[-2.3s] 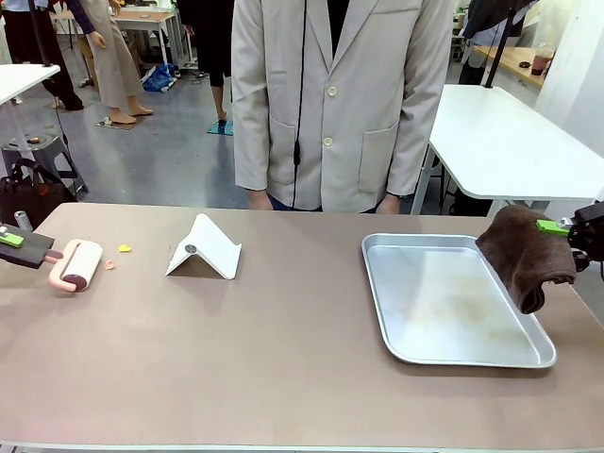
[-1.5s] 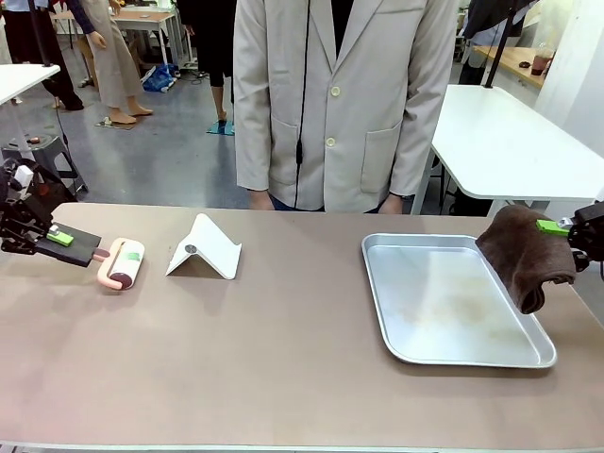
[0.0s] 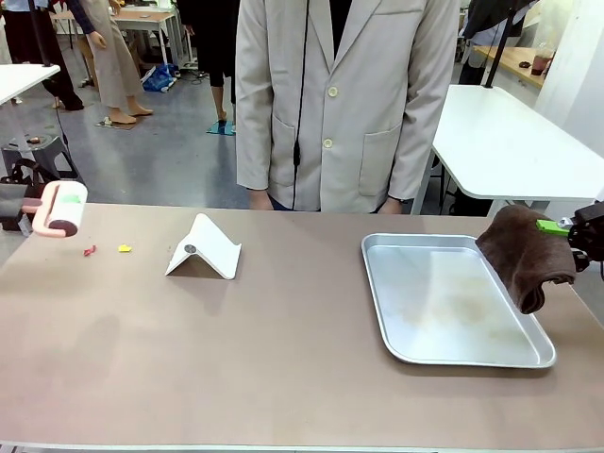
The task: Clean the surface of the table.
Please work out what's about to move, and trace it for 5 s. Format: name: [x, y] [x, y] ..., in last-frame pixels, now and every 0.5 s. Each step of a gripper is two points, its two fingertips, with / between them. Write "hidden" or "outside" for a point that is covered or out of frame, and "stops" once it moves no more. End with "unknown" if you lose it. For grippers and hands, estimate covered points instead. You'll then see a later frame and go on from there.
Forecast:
pink lint roller with black handle: [40, 208] [29, 219] [19, 230] [26, 235] [37, 239] [54, 237] [73, 234] [93, 232] [105, 232] [104, 231] [65, 230]
red paper scrap: [90, 250] [90, 250] [90, 250] [90, 250] [90, 250] hidden hidden [134, 233] [143, 236] [146, 239] [108, 232]
peach paper scrap: hidden hidden hidden hidden hidden hidden [104, 223] hidden hidden [138, 224] hidden
green paper scrap: [72, 199] [63, 211] [54, 223] [62, 230] [75, 236] hidden hidden [127, 232] [137, 234] [141, 235] [101, 228]
robot's left gripper: outside outside outside outside [3, 230]/[1, 238] [16, 229]/[13, 237] [44, 222]/[41, 229] [65, 220]/[61, 227] [88, 221]/[84, 228] [86, 219]/[83, 226] [19, 172]/[21, 181]

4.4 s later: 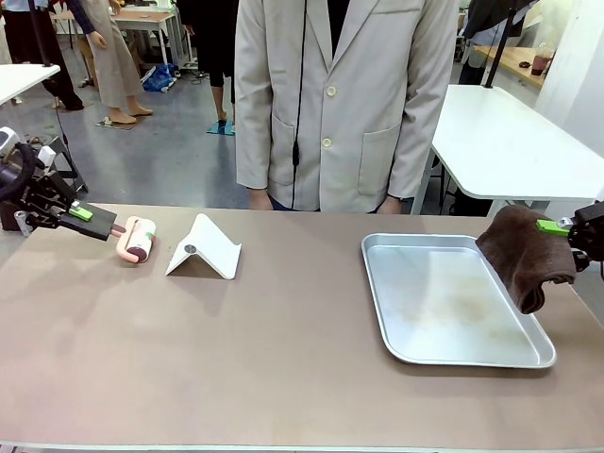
pink lint roller with black handle: [111, 231] [73, 230] [35, 229] [4, 229] [5, 232] [5, 232] [10, 227] [25, 212] [73, 183] [133, 190] [150, 200]
brown towel: [526, 254] [526, 254] [526, 254] [526, 254] [526, 254] [526, 254] [524, 251] [501, 243] [402, 230] [333, 250] [323, 256]
red paper scrap: [154, 240] [116, 234] [78, 228] [47, 224] [48, 227] [48, 227] [55, 223] [74, 212] [127, 191] [186, 206] [199, 216]
peach paper scrap: [138, 224] hidden hidden hidden hidden hidden hidden hidden hidden hidden [185, 200]
green paper scrap: [149, 236] [109, 230] [69, 223] [37, 219] [38, 223] [38, 223] [45, 218] [65, 206] [120, 185] [181, 200] [195, 211]
robot's left gripper: [89, 220]/[86, 227] [34, 179]/[36, 187] outside outside outside outside outside outside [32, 165]/[33, 176] [117, 174]/[113, 181] [129, 183]/[125, 190]
robot's right gripper: [535, 231]/[538, 228] [535, 231]/[538, 228] [535, 231]/[538, 228] [535, 231]/[538, 228] [535, 231]/[538, 228] [535, 231]/[538, 228] [535, 232]/[538, 228] [511, 217]/[513, 213] [400, 205]/[401, 202] [322, 236]/[320, 233] [318, 237]/[317, 234]

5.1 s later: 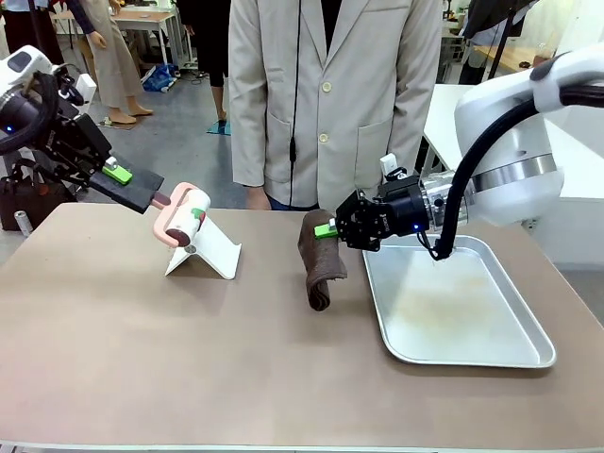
pink lint roller with black handle: [153, 202] [178, 191] [198, 193] [201, 212] [206, 220] [210, 220] [210, 227] [210, 231] [212, 234] stops
brown towel: [321, 257] [313, 246] [300, 250] [300, 252] [300, 253] [300, 252] [300, 253] [299, 256] stops
red paper scrap: [202, 218] [222, 208] hidden hidden hidden hidden hidden hidden hidden hidden hidden
peach paper scrap: [185, 200] [205, 191] [223, 195] [223, 215] [225, 223] [227, 222] [228, 230] [230, 234] [234, 238] stops
green paper scrap: [197, 213] [219, 202] [235, 207] [234, 227] [235, 237] [239, 237] [240, 244] [240, 248] hidden hidden hidden
robot's left gripper: [129, 182]/[125, 189] [155, 175]/[149, 182] [185, 175]/[178, 181] [189, 198]/[181, 202] [195, 202]/[186, 206] [202, 197]/[193, 201] [201, 208]/[192, 212] [202, 211]/[193, 215] [205, 215]/[196, 218] stops
robot's right gripper: [317, 237]/[316, 235] [313, 228]/[312, 225] [299, 229]/[297, 227] [295, 233]/[294, 230] [299, 231]/[298, 228] [300, 231]/[299, 228] [300, 231]/[299, 228] [299, 234]/[297, 231] stops

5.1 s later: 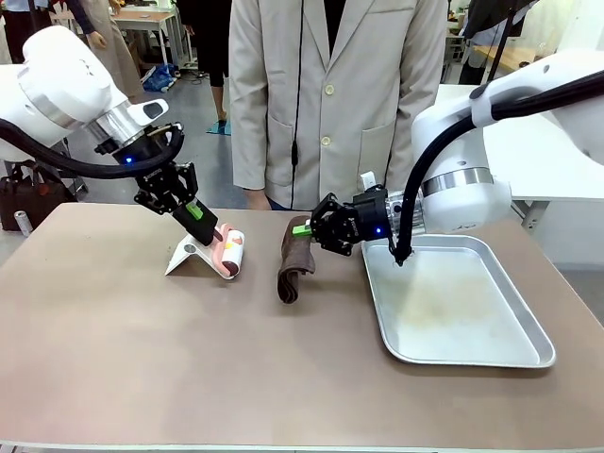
brown towel: [295, 259] [295, 260] [298, 267] [303, 279] [308, 288] [312, 290] [318, 289] stops
robot's left gripper: [201, 219]/[192, 223] [197, 221]/[190, 225] [196, 221]/[188, 226] [196, 221]/[188, 226] [198, 217]/[183, 228] [200, 213]/[174, 231] [195, 203]/[166, 224] [177, 177]/[149, 200] [133, 149]/[119, 183] [87, 162]/[87, 203] [55, 149]/[65, 194]
robot's right gripper: [295, 236]/[294, 234] [294, 238]/[293, 235] [292, 250]/[290, 248] [303, 265]/[301, 262] [322, 274]/[311, 265] [327, 280]/[304, 262] [337, 281]/[304, 260] [350, 260]/[312, 247] [365, 221]/[332, 192] [438, 222]/[443, 169] [525, 241]/[544, 183]

